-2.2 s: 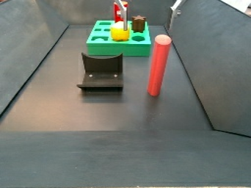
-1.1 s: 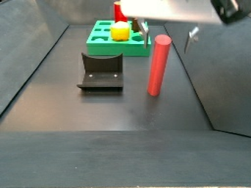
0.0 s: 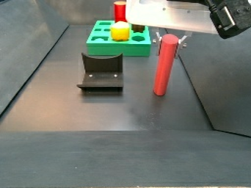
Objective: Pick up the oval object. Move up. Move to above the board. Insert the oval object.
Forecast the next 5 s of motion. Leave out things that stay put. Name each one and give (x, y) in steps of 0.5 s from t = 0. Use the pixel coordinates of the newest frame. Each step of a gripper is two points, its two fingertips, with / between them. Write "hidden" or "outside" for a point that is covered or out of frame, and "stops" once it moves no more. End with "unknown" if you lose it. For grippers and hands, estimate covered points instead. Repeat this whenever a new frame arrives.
long red oval peg: (166, 64) (164, 64) (168, 46) (175, 30) (174, 20) (173, 10) (169, 4) hidden hidden hidden hidden
gripper: (159, 54)/(174, 57) (158, 52)/(173, 55) (161, 34)/(177, 37) (168, 11)/(186, 13) outside outside outside outside outside outside outside

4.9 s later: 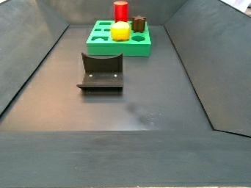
long red oval peg: hidden (134, 0) hidden (136, 0) (138, 1) (135, 4) (132, 6) (132, 6) (130, 8) (126, 9) (122, 9)

